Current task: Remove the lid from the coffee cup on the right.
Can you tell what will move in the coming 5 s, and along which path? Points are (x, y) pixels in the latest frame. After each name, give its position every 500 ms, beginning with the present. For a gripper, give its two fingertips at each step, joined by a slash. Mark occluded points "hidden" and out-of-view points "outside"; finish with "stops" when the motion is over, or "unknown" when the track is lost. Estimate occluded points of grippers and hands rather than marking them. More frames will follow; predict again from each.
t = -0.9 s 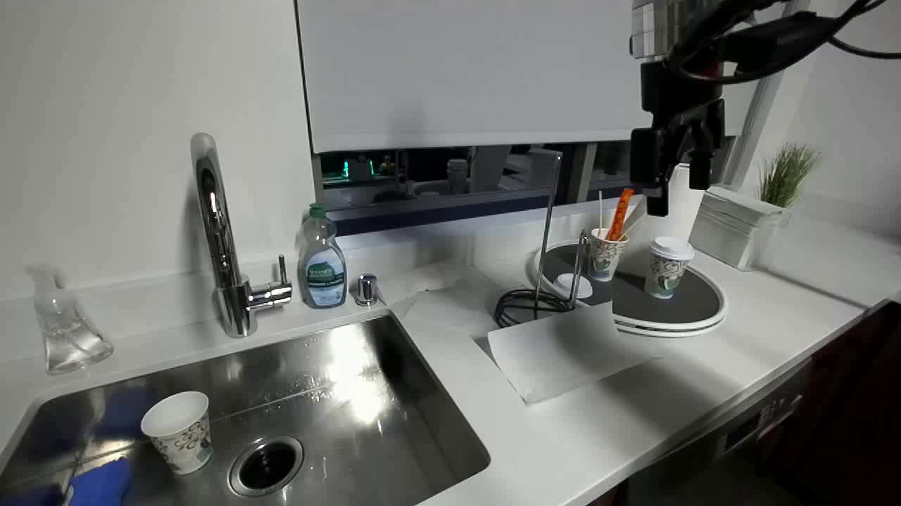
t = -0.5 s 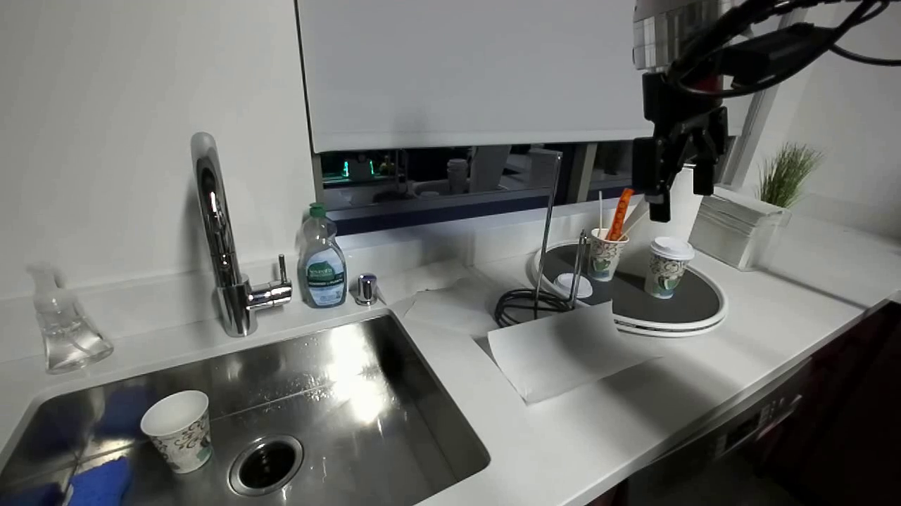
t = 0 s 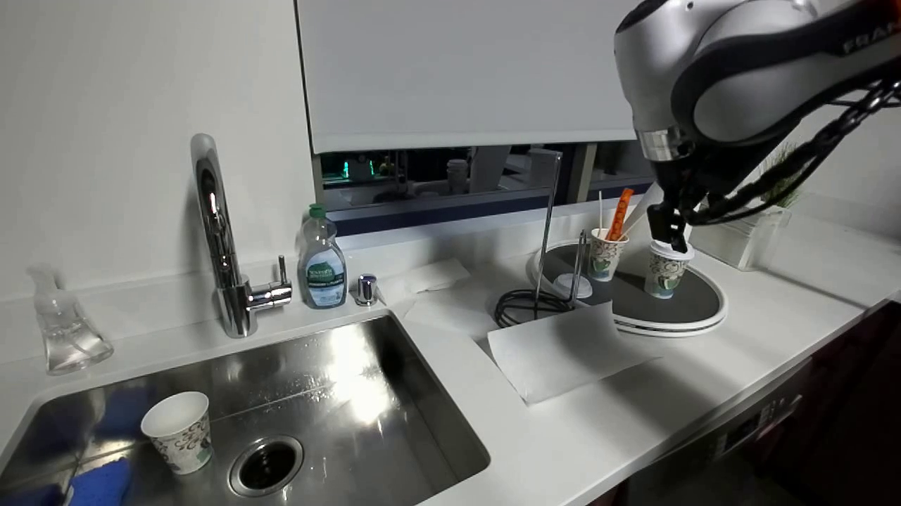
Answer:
white coffee cup lid: (673, 247) (673, 247) (673, 247) (673, 247) (673, 247) (671, 247) (666, 247) (674, 246) (684, 231) (682, 243) (670, 277)
gripper: (716, 212)/(682, 247) (724, 211)/(690, 248) (727, 225)/(692, 258) (726, 256)/(687, 275) (704, 245)/(666, 262) (676, 241)/(643, 252) (663, 245)/(646, 251) (659, 247)/(656, 249) (673, 229)/(670, 231) (654, 232)/(651, 233) (656, 274)/(653, 275)

